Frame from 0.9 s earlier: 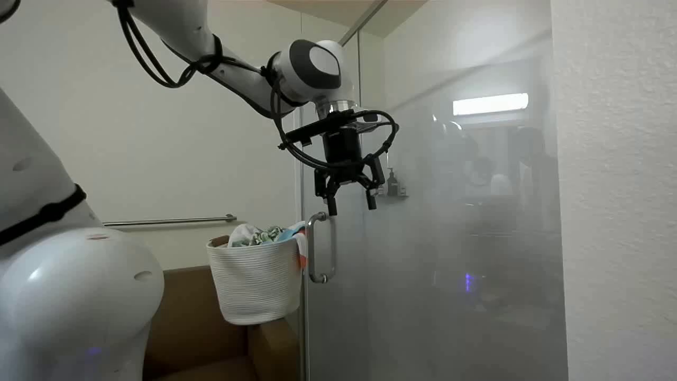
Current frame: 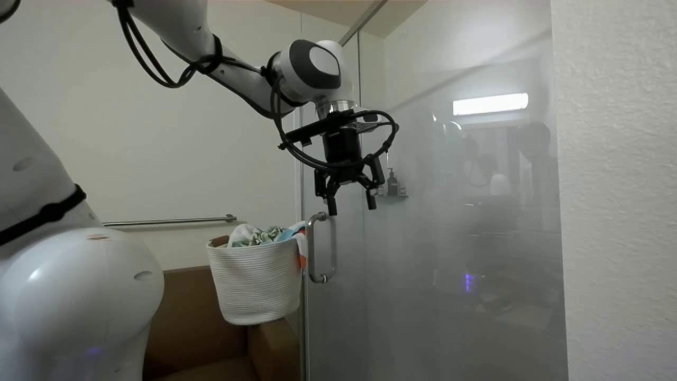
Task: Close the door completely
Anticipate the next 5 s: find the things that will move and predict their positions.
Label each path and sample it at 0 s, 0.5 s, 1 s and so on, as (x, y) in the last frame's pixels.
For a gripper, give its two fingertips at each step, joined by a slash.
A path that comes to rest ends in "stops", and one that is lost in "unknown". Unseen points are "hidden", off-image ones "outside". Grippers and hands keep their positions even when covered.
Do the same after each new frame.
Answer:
glass shower door: (432, 192) (432, 192) (432, 192) (432, 192) (433, 192) (433, 192) (437, 192) (441, 192) (446, 193) (459, 195) (463, 196)
black two-finger gripper: (333, 216)/(372, 210) (336, 218)/(370, 213) (338, 220)/(369, 217) (344, 220)/(370, 217) (348, 221)/(374, 216) (350, 221)/(376, 217) (358, 220)/(383, 216) (367, 219)/(392, 214) (376, 217)/(400, 212) (384, 224)/(406, 220) (380, 232)/(402, 229)

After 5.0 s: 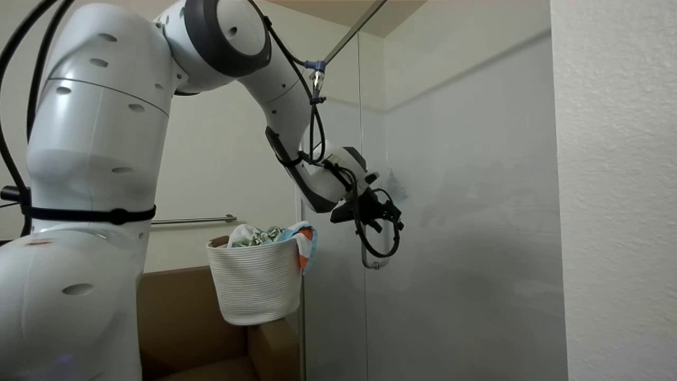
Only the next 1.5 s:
black two-finger gripper: (380, 232)/(402, 229) (357, 253)/(380, 248) (350, 233)/(373, 219) (346, 187)/(371, 173)

